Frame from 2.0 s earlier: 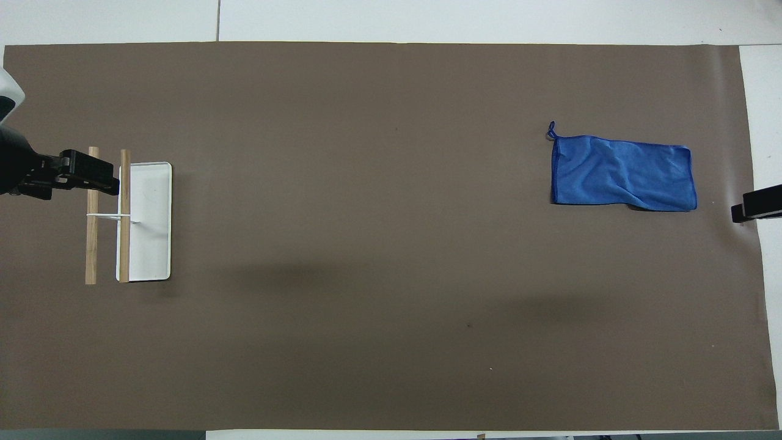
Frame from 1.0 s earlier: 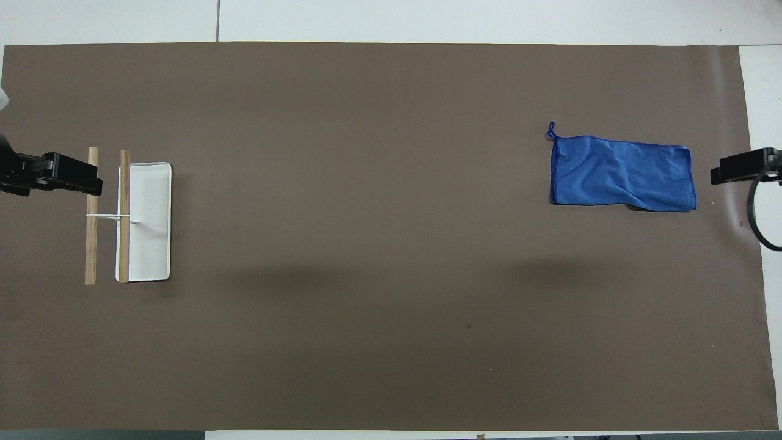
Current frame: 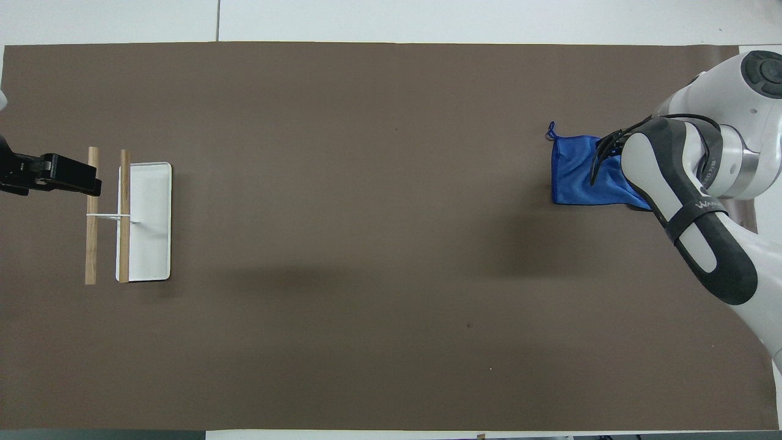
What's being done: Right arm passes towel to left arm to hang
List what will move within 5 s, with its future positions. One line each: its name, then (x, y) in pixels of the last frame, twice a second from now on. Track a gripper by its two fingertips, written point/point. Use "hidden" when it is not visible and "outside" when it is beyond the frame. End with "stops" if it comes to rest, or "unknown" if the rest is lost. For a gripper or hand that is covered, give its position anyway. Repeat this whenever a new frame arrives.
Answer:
blue towel: (622, 172) (622, 172) (621, 171) (619, 166) (602, 165) (511, 179) (340, 196) (269, 200) (263, 202) (265, 203) (260, 199)
robot's left gripper: (94, 188)/(26, 187) (94, 188)/(26, 187) (94, 188)/(26, 187) (94, 188)/(26, 187) (94, 188)/(26, 187) (94, 188)/(26, 187) (106, 188)/(39, 189) (204, 173)/(154, 199) (247, 153)/(219, 198) (272, 142)/(253, 182) (265, 162)/(264, 164)
robot's right gripper: (643, 156)/(599, 157) (629, 169)/(597, 170) (615, 169)/(612, 170) (623, 162)/(623, 162) (639, 147)/(638, 147) (537, 159)/(536, 159) (350, 170)/(349, 169) (281, 169)/(280, 168) stops

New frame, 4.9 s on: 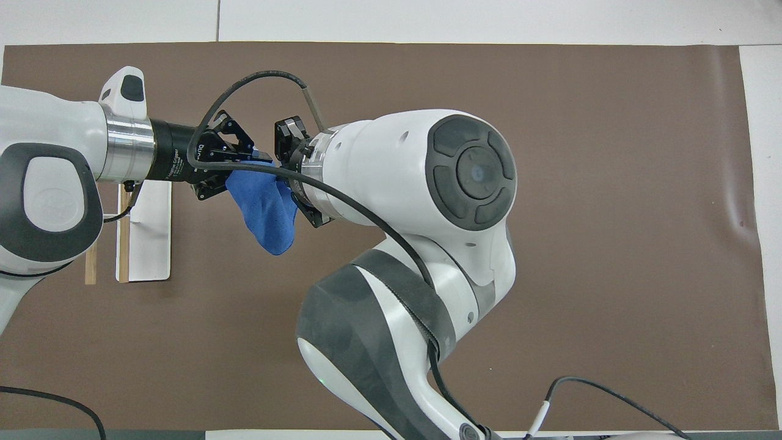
blue towel: (265, 203) (244, 186) (233, 173) (177, 171) (153, 173) (127, 183) (97, 194) (95, 196) (97, 198) (115, 201) (123, 202)
robot's left gripper: (270, 155)/(264, 169) (250, 159)/(250, 160) (220, 151)/(220, 152) (146, 141)/(145, 142) (116, 129)/(116, 130) (77, 154)/(77, 155) (20, 167)/(20, 168) (11, 177)/(12, 179) (3, 187)/(4, 188) outside/(8, 209) outside/(1, 210)
robot's right gripper: (282, 174)/(282, 172) (286, 179)/(281, 165) (390, 175)/(352, 128) (592, 144)/(540, 126) (766, 165)/(697, 162) outside/(716, 193) (766, 190)/(700, 193) (770, 195)/(703, 198) outside/(716, 198) stops

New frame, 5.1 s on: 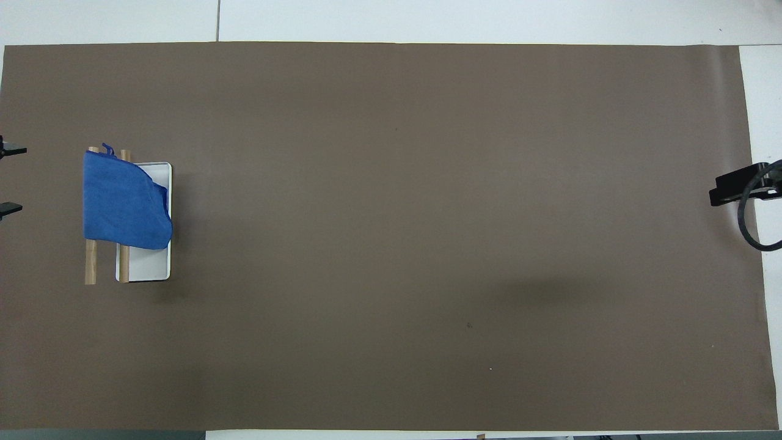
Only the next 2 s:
robot's left gripper: (13, 149)/(11, 204) (97, 137)/(56, 173) (143, 151)/(85, 166) (122, 156)/(59, 164) (106, 174)/(44, 179)

